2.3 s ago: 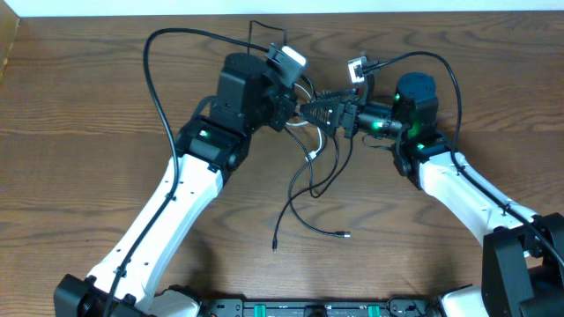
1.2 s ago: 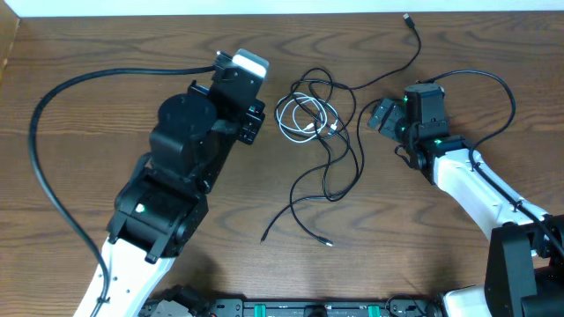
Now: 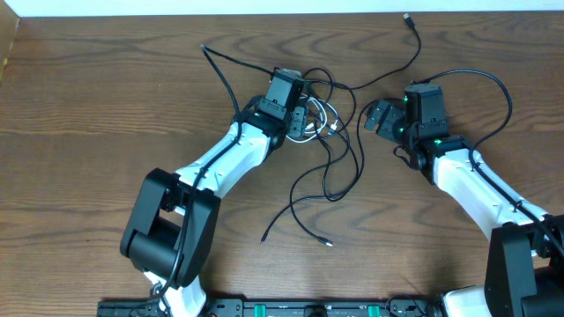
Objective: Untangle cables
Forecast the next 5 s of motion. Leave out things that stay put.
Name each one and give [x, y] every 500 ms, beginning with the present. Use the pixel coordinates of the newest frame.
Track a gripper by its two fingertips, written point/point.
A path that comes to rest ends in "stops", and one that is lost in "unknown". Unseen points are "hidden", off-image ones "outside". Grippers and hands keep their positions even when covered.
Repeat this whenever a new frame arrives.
short black cable: [339, 132] [339, 132] [339, 132] [339, 132] [339, 132] [339, 134] [335, 130] [320, 110] [290, 75] [260, 59] [256, 63]
long black cable: [326, 148] [326, 148] [326, 148] [326, 148] [326, 148] [327, 149] [324, 150] [314, 153] [294, 159] [280, 161] [275, 166]
white cable: [306, 118] [307, 119] [308, 120] [308, 120] [309, 120] [310, 121] [311, 120] [309, 120] [300, 125] [279, 128] [260, 136]
robot's left gripper: [273, 106]/[300, 112] [271, 111]/[307, 106] [278, 97]/[316, 92] [277, 111]/[313, 108] [288, 116]/[309, 114] [299, 119]/[313, 118] [306, 118]/[307, 118] [299, 51]/[301, 52] [269, 22]/[271, 23] outside outside
robot's right gripper: [371, 110]/[406, 126] [369, 110]/[404, 126] [368, 109]/[402, 124] [368, 108]/[402, 124] [368, 108]/[402, 124] [368, 108]/[402, 124] [368, 109]/[402, 124] [354, 106]/[388, 115] [342, 101]/[373, 106] [342, 102]/[373, 107] [332, 99]/[361, 100]

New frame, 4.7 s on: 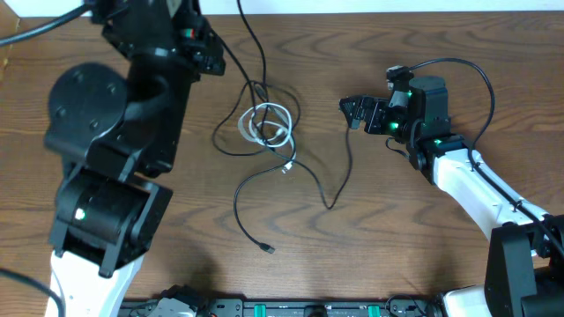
short black cable: [248, 57] [261, 66] [264, 68] [267, 69] [273, 73] [285, 85] [296, 85] [299, 78] [302, 80] [307, 73] [356, 63]
white cable: [267, 128] [256, 141] stops
robot's left gripper: outside outside outside outside [261, 2]/[264, 3] [284, 22]/[286, 23] [305, 30]/[306, 31] [286, 5]/[289, 6] [292, 3]/[294, 4] outside/[301, 0] outside/[318, 9]
robot's right gripper: [342, 102]/[373, 107] [315, 107]/[345, 105] [303, 109]/[333, 97] [291, 103]/[312, 60] [285, 107]/[303, 58] [300, 87]/[325, 42] [296, 109]/[311, 58] [288, 128]/[295, 74] [286, 120]/[296, 69] [285, 95]/[285, 95] [336, 50]/[336, 50]

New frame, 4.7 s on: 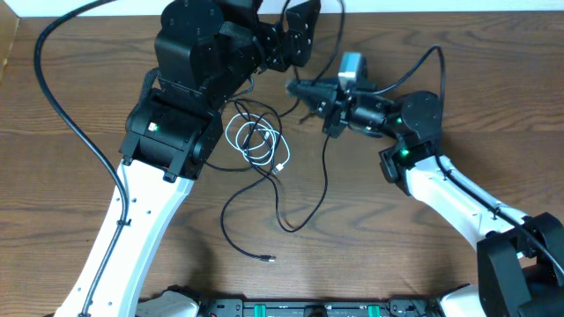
short black cable: [308, 66] [388, 61] [436, 57] [448, 59] [475, 79] [497, 106] [506, 114] stops
robot's left gripper: outside/[318, 3] [266, 7]/[316, 19] [264, 28]/[313, 38] [261, 46]/[309, 56] [261, 51]/[308, 61] [260, 55]/[308, 65] [260, 56]/[308, 65] [261, 56]/[308, 66] [233, 93]/[281, 99] [204, 109]/[250, 105] [162, 114]/[205, 99]
robot's right gripper: [291, 85]/[291, 85] [378, 31]/[378, 31] [447, 22]/[447, 22] [459, 24]/[459, 24] [524, 54]/[524, 54] outside outside [554, 112]/outside [461, 95]/[496, 97] [356, 110]/[387, 95] [287, 124]/[314, 98]

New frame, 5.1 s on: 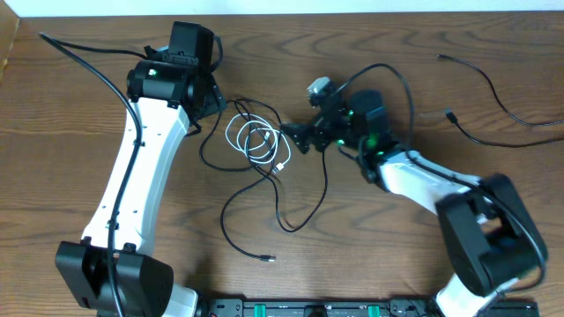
long black cable: [277, 169] [277, 169] [277, 169] [291, 166] [319, 162] [328, 158] [310, 154] stops
white cable: [256, 141] [256, 141] [254, 139] [279, 97] [342, 55] [347, 57] [311, 60] [296, 90] [288, 95] [289, 88] [302, 88]
robot's right gripper: [279, 126]/[305, 100] [259, 148]/[274, 132] [263, 130]/[263, 130] [284, 74]/[284, 74] outside outside [314, 6]/[314, 6] [289, 51]/[289, 51] [271, 73]/[271, 73] [286, 50]/[286, 50] [299, 46]/[299, 46]

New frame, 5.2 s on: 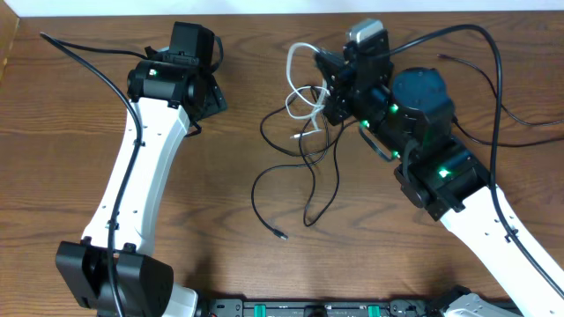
white cable: [308, 92] [323, 102] [330, 116] [332, 99] [314, 94] [297, 81] [291, 66] [337, 51] [435, 29] [496, 38] [536, 57]
robot's right gripper: [321, 59]/[321, 59] [346, 73]/[346, 73] [356, 96]/[356, 96] [355, 67]/[355, 67] [301, 54]/[301, 54] [290, 55]/[290, 55] outside outside outside outside outside

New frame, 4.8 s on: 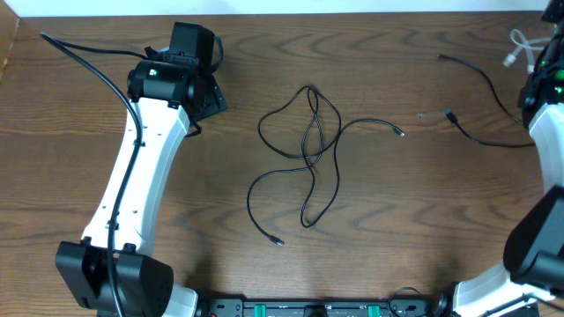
white cable: [530, 46] [545, 75] [543, 84] stops
robot's right gripper: outside outside outside [535, 81]/outside [551, 48]/outside [455, 45]/[495, 50] [334, 99]/[363, 91] [298, 129]/[334, 126] [301, 158]/[327, 155] [316, 155]/[355, 146] [317, 161]/[344, 156]

